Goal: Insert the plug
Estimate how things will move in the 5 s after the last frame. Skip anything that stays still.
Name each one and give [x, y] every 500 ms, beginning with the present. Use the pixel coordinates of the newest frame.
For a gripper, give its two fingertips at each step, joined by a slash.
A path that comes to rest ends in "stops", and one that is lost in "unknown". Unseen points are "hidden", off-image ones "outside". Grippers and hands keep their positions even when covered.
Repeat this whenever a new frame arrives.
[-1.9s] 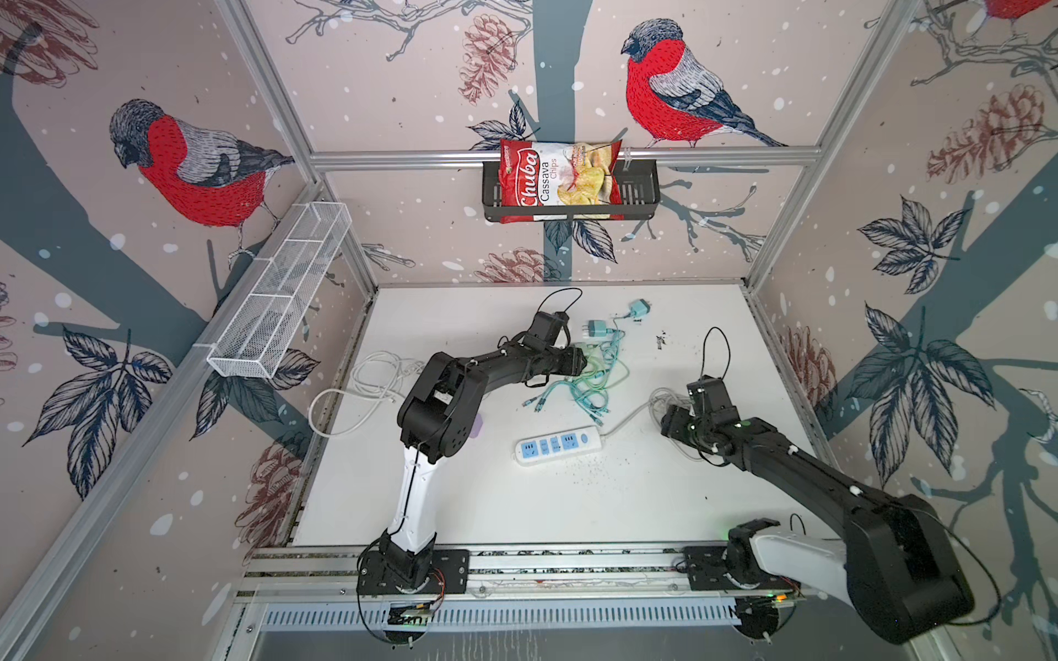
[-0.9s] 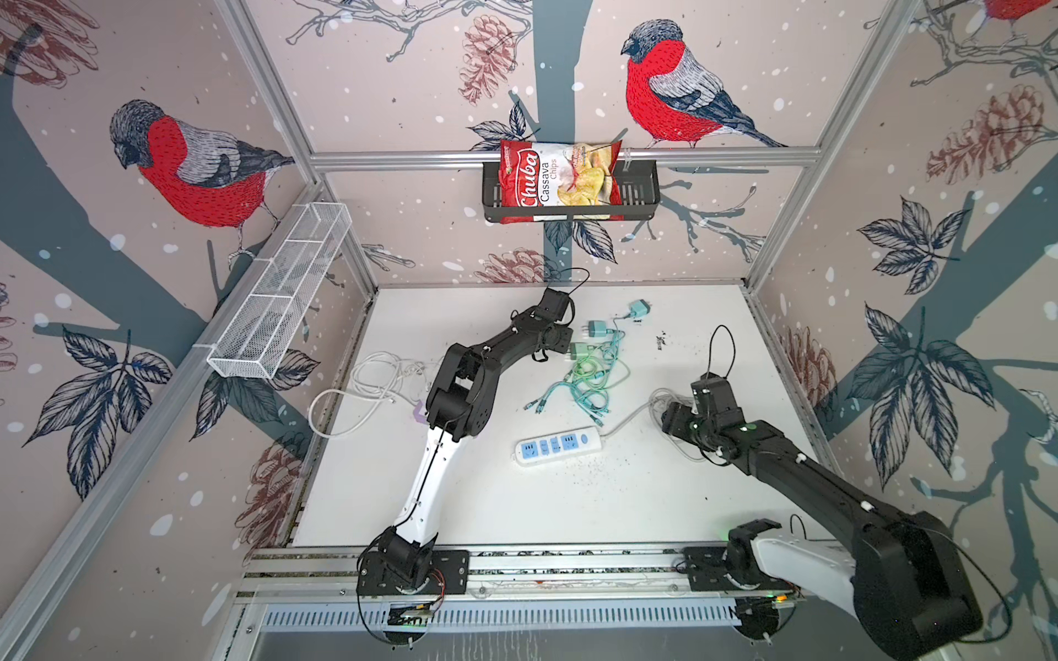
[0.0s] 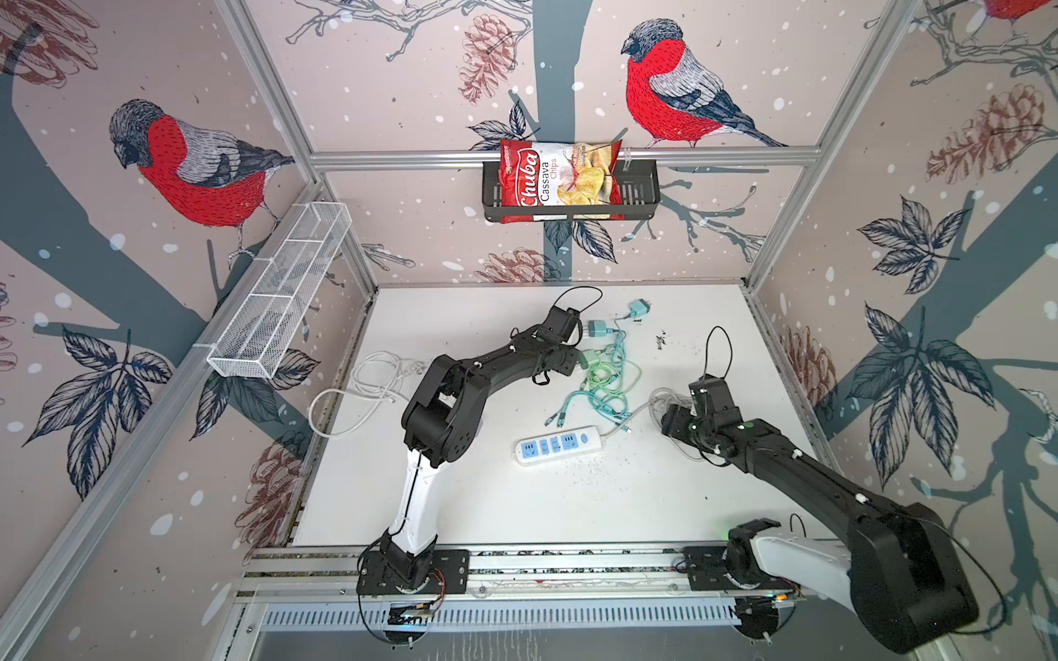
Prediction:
robot's left gripper: [555, 352]/[573, 360] [574, 358]/[589, 370] [579, 352]/[592, 367] [580, 353]/[591, 366] [584, 351]/[593, 363] [571, 346]/[582, 357] [558, 342]/[571, 353] [577, 368]/[590, 381] stops
robot's right gripper: [663, 420]/[691, 431] [663, 416]/[691, 427] [662, 416]/[690, 426] [662, 416]/[690, 426] [662, 416]/[689, 426] [662, 402]/[688, 412] [641, 373]/[662, 376] [606, 359]/[623, 355] [595, 363]/[609, 361] [590, 368]/[600, 367] [589, 373]/[597, 372]

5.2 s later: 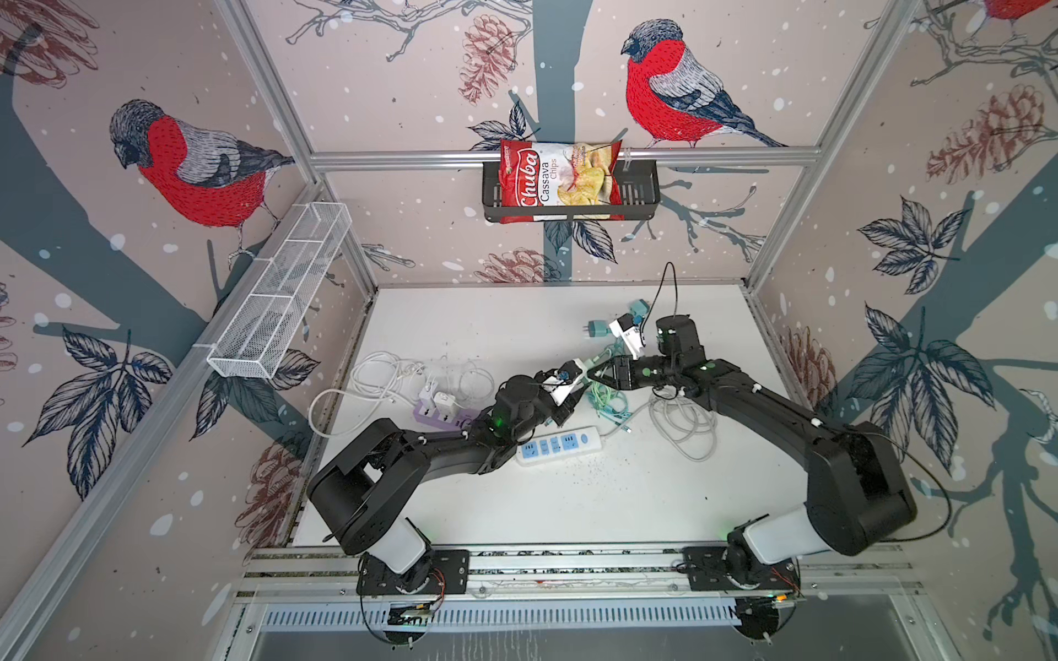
light green plug: [590, 372] [590, 370] [593, 364] [617, 371] [631, 385] [612, 395] [589, 405] [569, 413] [566, 416] [564, 418] hidden
robot's left gripper: [577, 370]/[589, 384] [578, 369]/[590, 382] [570, 355]/[593, 378] [532, 352]/[563, 373] [511, 377]/[541, 392] [498, 393]/[528, 405] [494, 402]/[524, 412] [496, 406]/[525, 415] [501, 412]/[528, 420] [498, 419]/[524, 423] [494, 424]/[519, 425]
robot's right gripper: [588, 374]/[595, 373] [590, 372]/[594, 371] [597, 366]/[602, 365] [619, 374]/[626, 373] [631, 387]/[638, 387] [618, 397]/[627, 396] [593, 404]/[602, 400] [569, 421]/[576, 414] [568, 427]/[576, 419] [567, 429]/[575, 421] [559, 436]/[568, 431]

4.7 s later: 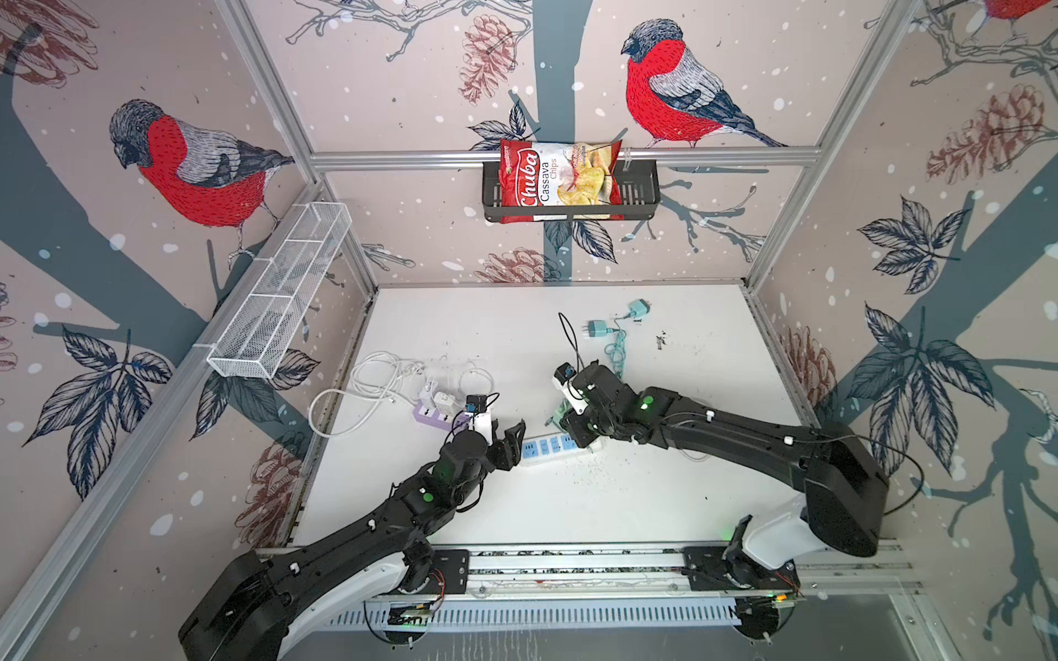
light green plug: [562, 418] hidden hidden hidden hidden hidden hidden hidden hidden hidden [555, 441]
robot's right gripper: [562, 424]/[570, 418] [557, 439]/[566, 435] [554, 439]/[564, 435] [554, 437]/[564, 434] [553, 438]/[563, 435] [552, 441]/[562, 437] [550, 443]/[561, 440] [551, 447]/[562, 444] [547, 443]/[558, 440] [541, 441]/[565, 434] [552, 439]/[577, 433]

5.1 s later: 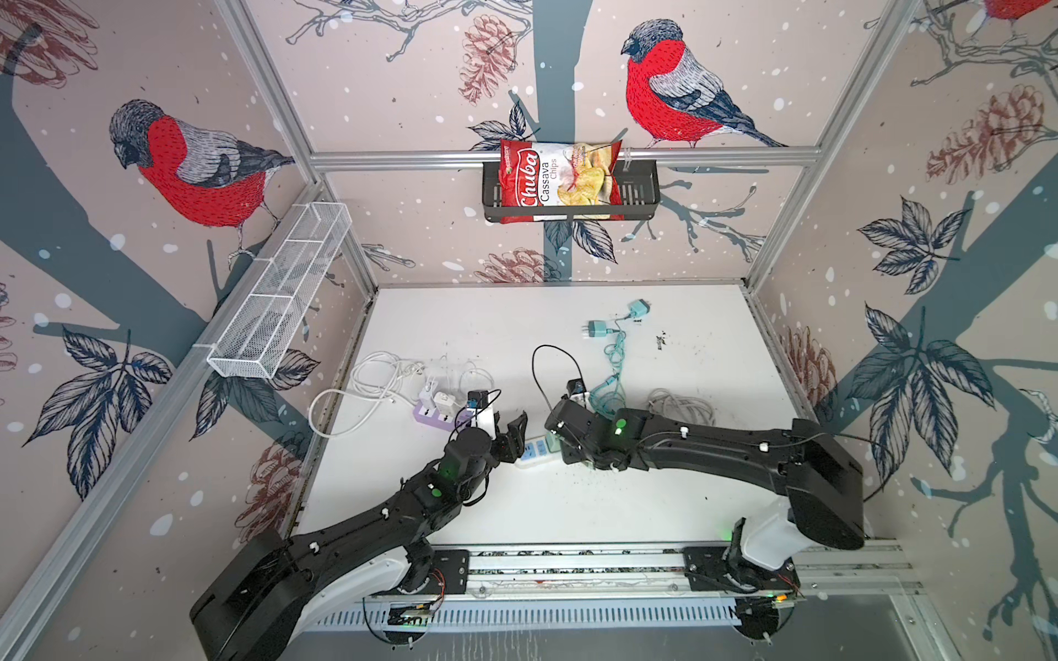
robot's left gripper: [500, 414]/[526, 417] [504, 397]/[532, 400] [519, 403]/[543, 406] [529, 439]/[552, 443] [532, 440]/[555, 443] [535, 434]/[558, 438] [531, 442]/[554, 445] [524, 445]/[547, 446] [522, 443]/[545, 445] stops
robot's right gripper: [564, 438]/[586, 433] [587, 430]/[608, 428] [595, 431]/[617, 431] [597, 436]/[620, 436] [597, 436]/[620, 436] [596, 437]/[618, 437] [593, 437]/[616, 438] [586, 440]/[607, 441] [589, 437]/[594, 437] [569, 447]/[573, 447] [564, 448]/[568, 447]

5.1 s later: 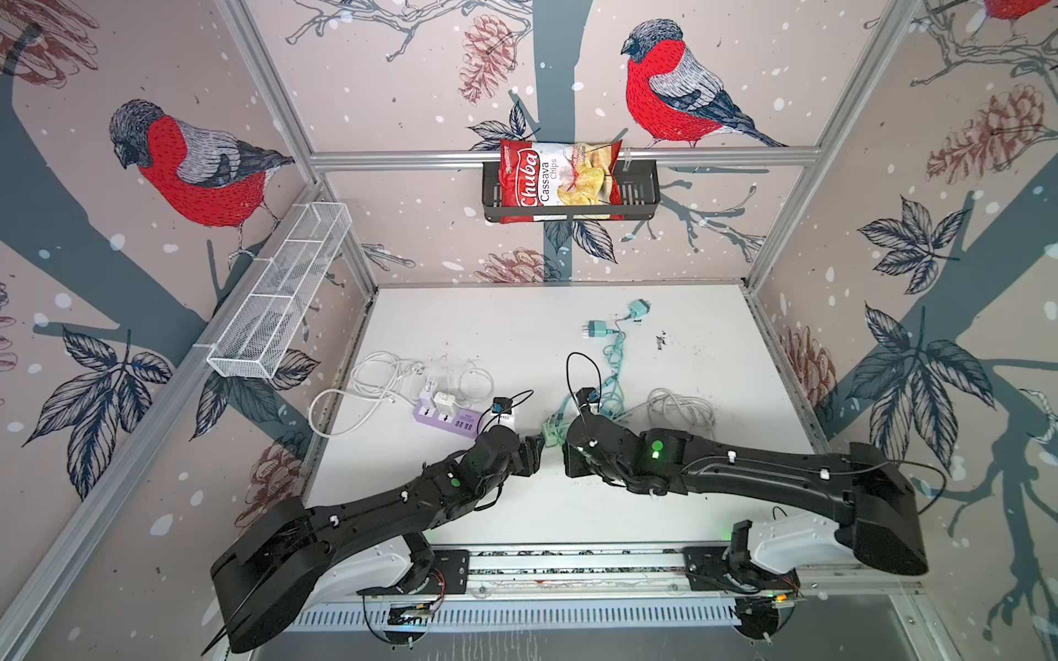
robot's left gripper: [519, 438]/[543, 439] [523, 433]/[546, 435] [510, 391]/[537, 392] [514, 371]/[541, 373] [523, 345]/[548, 348] [550, 336]/[573, 342] [564, 336]/[585, 342] [579, 319]/[601, 326] [582, 315]/[604, 320] [582, 317]/[604, 321] [594, 335]/[612, 341]
robot's right gripper: [563, 448]/[567, 447] [593, 432]/[609, 434] [605, 416]/[621, 419] [605, 417]/[617, 419] [606, 411]/[608, 412] [610, 416]/[611, 416] [611, 448]/[614, 449] [621, 442]/[639, 450] [651, 369]/[665, 377] [641, 360]/[653, 367] [636, 331]/[648, 338]

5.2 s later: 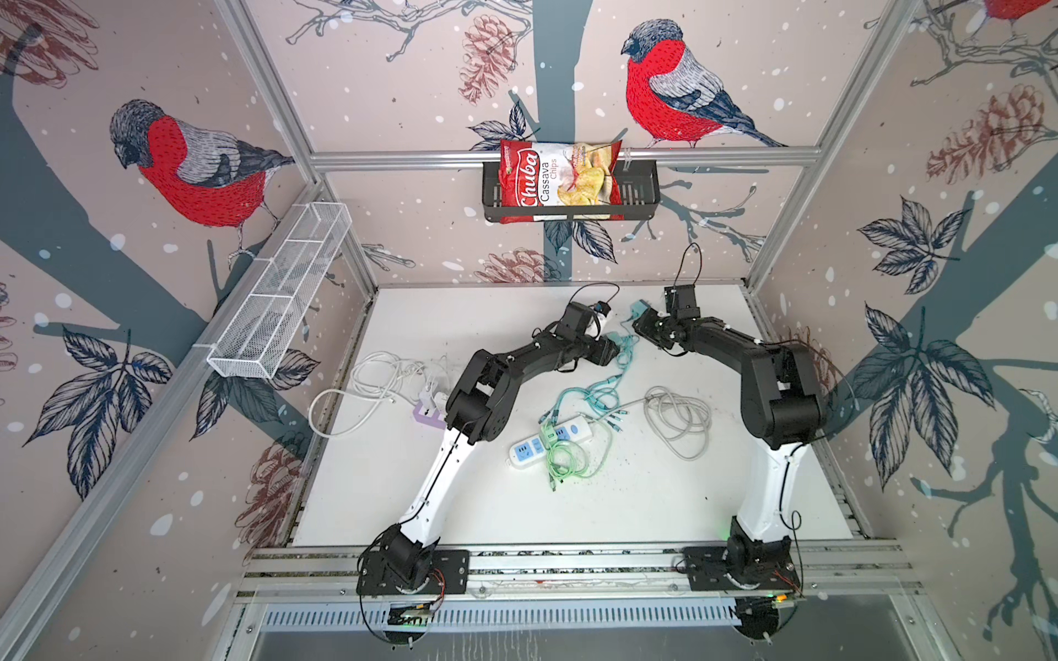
teal plug: hidden hidden hidden hidden [574, 330] [569, 317] [578, 315] [591, 342] [599, 366] stops
robot's left gripper: [603, 344]/[620, 352] [606, 348]/[622, 357] [611, 344]/[625, 351] [609, 344]/[621, 351] [559, 350]/[573, 356] [549, 329]/[565, 336] [564, 304]/[581, 312] [586, 347]/[599, 360] [594, 362]/[605, 378] stops
robot's right gripper: [633, 324]/[644, 331] [634, 325]/[644, 332] [637, 330]/[647, 337] [641, 325]/[652, 333] [644, 320]/[655, 328] [637, 316]/[649, 321] [637, 306]/[648, 307] [635, 323]/[644, 323] [623, 341]/[632, 341] [603, 362]/[614, 361] [601, 369]/[610, 368]

